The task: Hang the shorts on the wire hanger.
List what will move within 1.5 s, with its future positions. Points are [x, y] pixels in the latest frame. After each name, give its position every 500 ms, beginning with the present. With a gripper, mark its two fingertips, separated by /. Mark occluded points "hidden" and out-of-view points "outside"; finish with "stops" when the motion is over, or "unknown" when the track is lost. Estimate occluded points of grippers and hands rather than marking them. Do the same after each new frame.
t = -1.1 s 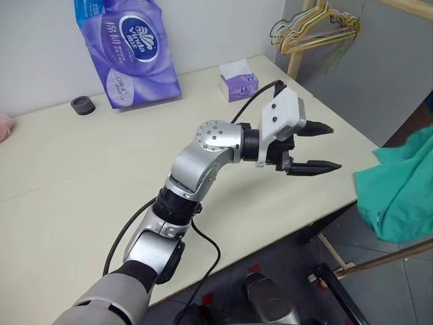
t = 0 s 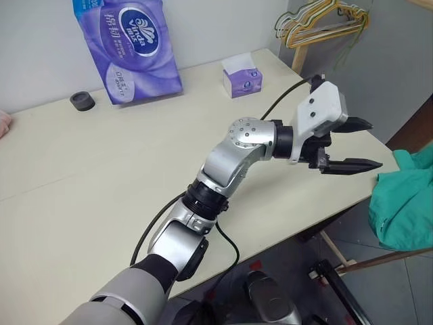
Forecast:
left gripper: [373, 127]/[383, 165] [378, 124]/[388, 162] [332, 114]/[346, 146] [264, 106]/[282, 127]

